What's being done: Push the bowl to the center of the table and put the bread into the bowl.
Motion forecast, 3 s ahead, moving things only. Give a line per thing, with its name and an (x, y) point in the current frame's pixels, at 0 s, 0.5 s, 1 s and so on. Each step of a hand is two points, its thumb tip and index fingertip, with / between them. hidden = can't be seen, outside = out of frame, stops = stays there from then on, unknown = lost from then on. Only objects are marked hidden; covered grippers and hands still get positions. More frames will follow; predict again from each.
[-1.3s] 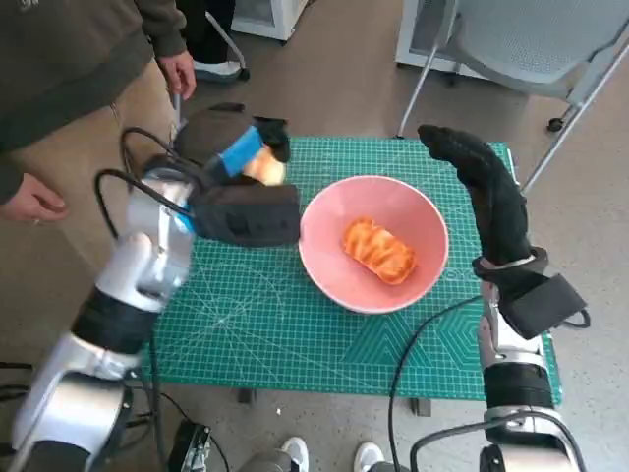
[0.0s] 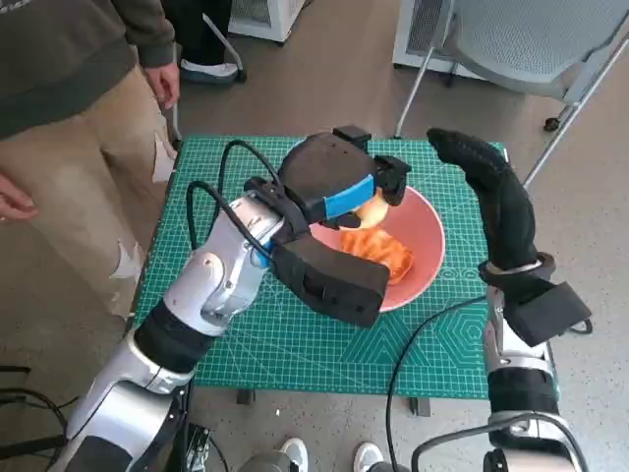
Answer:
round bread bun: (362, 206) (362, 211) (361, 223) (355, 240) (346, 257) stops
left robot hand: (357, 221)/(395, 201) (358, 228)/(399, 201) (355, 233)/(407, 185) (349, 218)/(391, 140) (342, 191)/(358, 81) (307, 183)/(308, 67) (295, 187)/(291, 70)
right robot hand: (467, 177)/(429, 134) (471, 176)/(432, 132) (474, 175)/(435, 131) (475, 172)/(436, 126) (475, 167)/(435, 120) (467, 153)/(422, 105) (457, 143)/(409, 96)
human hand on the right: (161, 99)/(169, 107) (154, 115)/(161, 125) (141, 137)/(149, 147) (118, 162)/(127, 170) (92, 185)/(101, 193) outside outside

